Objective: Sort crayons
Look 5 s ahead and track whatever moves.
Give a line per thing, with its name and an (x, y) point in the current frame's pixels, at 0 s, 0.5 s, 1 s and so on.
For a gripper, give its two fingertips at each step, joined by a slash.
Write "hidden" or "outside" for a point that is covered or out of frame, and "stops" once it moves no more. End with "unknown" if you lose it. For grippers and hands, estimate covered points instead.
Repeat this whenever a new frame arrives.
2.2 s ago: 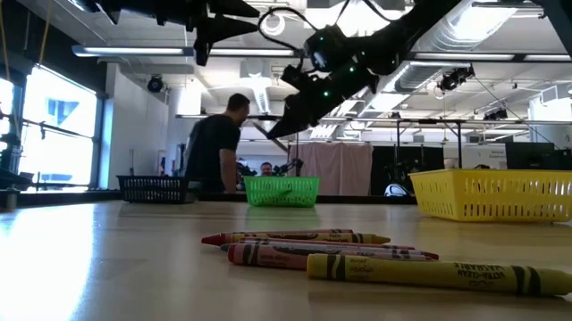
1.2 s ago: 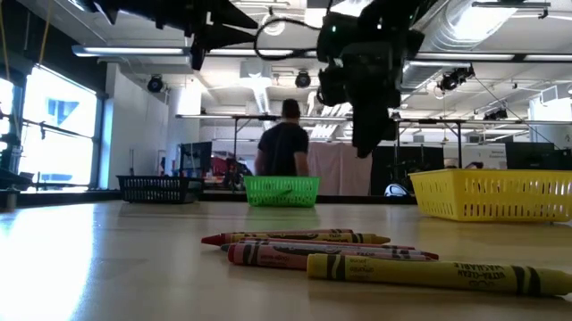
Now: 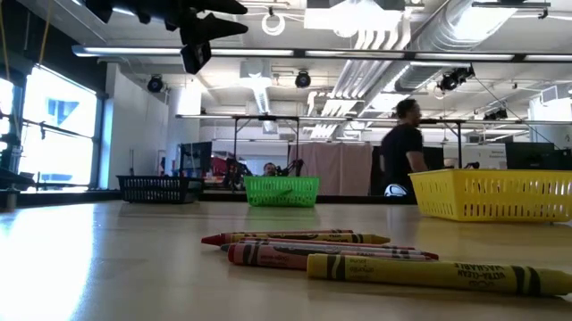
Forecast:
robot's left gripper: (249, 30)/(248, 15) (250, 33)/(250, 20) (250, 33)/(250, 20) (250, 33)/(250, 20) (251, 38)/(253, 26) (252, 39)/(253, 27) (252, 43)/(254, 32) (250, 42)/(249, 27) outside (261, 132)/(257, 117) (306, 189)/(305, 190)
robot's right gripper: outside outside outside outside (483, 147)/(481, 147) (482, 173)/(480, 173) (428, 145)/(435, 153) (372, 30)/(374, 40) outside outside outside

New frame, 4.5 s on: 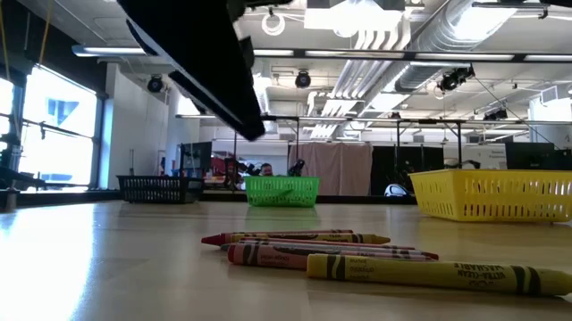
red crayon: (277, 236) (277, 236) (277, 236) (277, 236) (277, 236) (275, 236) (268, 235) (276, 222) (324, 177) (404, 108) hidden
robot's left gripper: (261, 132)/(257, 117) (306, 189)/(305, 190) (316, 208)/(319, 212) (331, 213)/(336, 216) (328, 218)/(334, 220) (309, 227)/(312, 231) (294, 253)/(296, 261) (302, 258)/(303, 258) (367, 155)/(367, 155) (419, 92)/(419, 92) (481, 99)/(481, 99)
robot's right gripper: outside outside outside/(526, 11) outside/(524, 13) (528, 0)/(521, 14) (528, 0)/(521, 14) (528, 0)/(521, 14) (528, 0)/(521, 14) outside/(538, 10) outside/(553, 7) (497, 18)/(498, 30)

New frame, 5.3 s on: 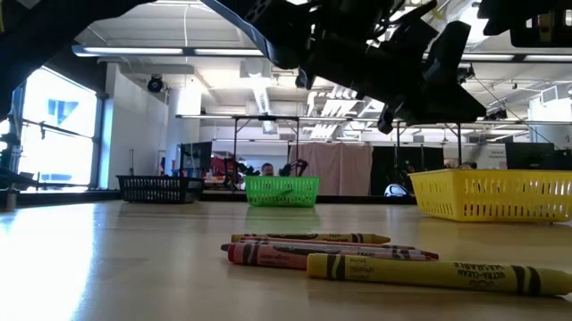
golden yellow crayon: (310, 239) (310, 239) (310, 239) (310, 239) (308, 239) (299, 237) (298, 232) (296, 211) (293, 189) (291, 172) hidden
robot's left gripper: (476, 118)/(482, 115) (471, 106)/(476, 81) (280, 212)/(276, 198) (329, 212)/(335, 211) (322, 218)/(332, 217) (326, 248)/(337, 253) (326, 240)/(326, 241) (317, 112)/(317, 112) (298, 133)/(298, 133) (287, 167)/(288, 167) (288, 170)/(292, 169)
robot's right gripper: (490, 20)/(492, 32) (529, 29)/(529, 41) (570, 84)/(570, 90) (570, 84)/(570, 90) (570, 84)/(570, 90) (570, 84)/(569, 90) (569, 78)/(567, 85) (565, 72)/(563, 79) (527, 80)/(527, 86) (489, 93)/(492, 97) (472, 99)/(475, 103)

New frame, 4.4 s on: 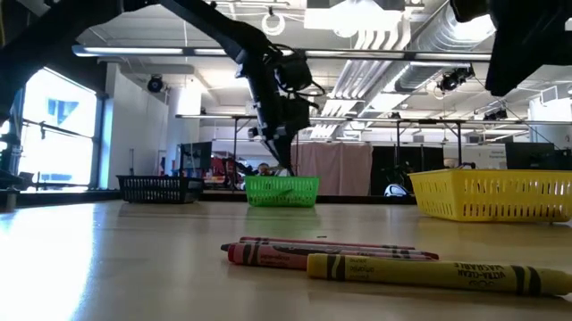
pinkish red crayon: (333, 258) (333, 258) (333, 258) (333, 258) (333, 258) (333, 258) (335, 264) (315, 251) (427, 91) (456, 79) (457, 111)
red crayon: (339, 249) (339, 249) (339, 249) (339, 249) (339, 249) (339, 249) (340, 245) (343, 237) stops
yellow washable crayon: (443, 275) (443, 275) (443, 275) (443, 275) (443, 275) (444, 277) (444, 287) stops
robot's left gripper: (287, 165)/(287, 165) (286, 168)/(290, 169) (301, 150)/(302, 143) (287, 149)/(286, 142) (319, 213)/(327, 207) (317, 242)/(321, 246) (294, 286)/(295, 297) (289, 288)/(289, 289) (389, 74)/(390, 74) (449, 94)/(449, 94) (453, 121)/(454, 121)
robot's right gripper: (496, 90)/(498, 95) (472, 99)/(475, 103) (472, 99)/(475, 103) (511, 93)/(512, 98) outside outside outside outside outside outside outside

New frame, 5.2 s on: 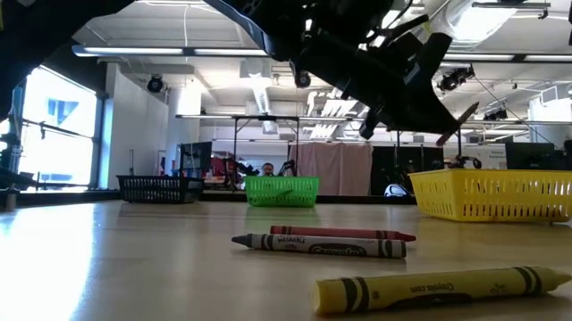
gray crayon: (319, 245) (319, 245) (319, 245) (319, 245) (319, 245) (315, 243) (309, 241) (232, 207) (94, 133) (143, 104) (160, 114)
robot's left gripper: (452, 132)/(455, 130) (448, 128)/(461, 117) (327, 154)/(325, 127) (343, 194)/(343, 184) (343, 201)/(351, 195) (345, 202)/(354, 199) (333, 253)/(343, 257) (260, 275)/(260, 275) (126, 132)/(126, 132) (151, 96)/(151, 96) (165, 105)/(165, 105)
robot's right gripper: outside outside outside outside outside outside outside outside outside (544, 66)/(541, 72) (452, 79)/(455, 83)

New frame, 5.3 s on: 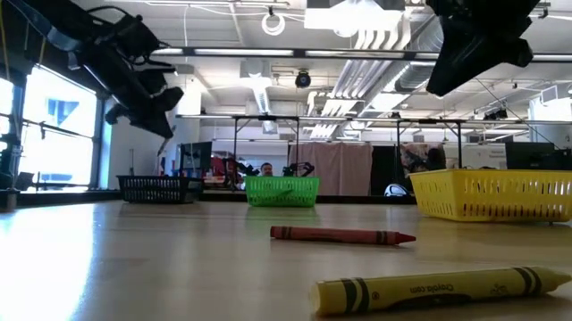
red crayon: (342, 235) (342, 235) (342, 235) (342, 235) (342, 235) (355, 221) (377, 199) (394, 181) hidden hidden hidden
robot's left gripper: (169, 133)/(169, 133) (175, 146)/(179, 145) (192, 79)/(189, 67) (215, 102)/(209, 91) (278, 139)/(270, 128) (321, 207)/(316, 209) (305, 259)/(301, 263) (393, 168)/(393, 168) (447, 82)/(447, 82) (482, 105)/(488, 100) (335, 156)/(337, 147)
robot's right gripper: (434, 92)/(438, 94) (426, 98)/(430, 101) (425, 99)/(429, 101) (432, 101)/(437, 104) (458, 95)/(462, 99) (523, 45)/(522, 54) (549, 30)/(547, 41) outside outside outside outside

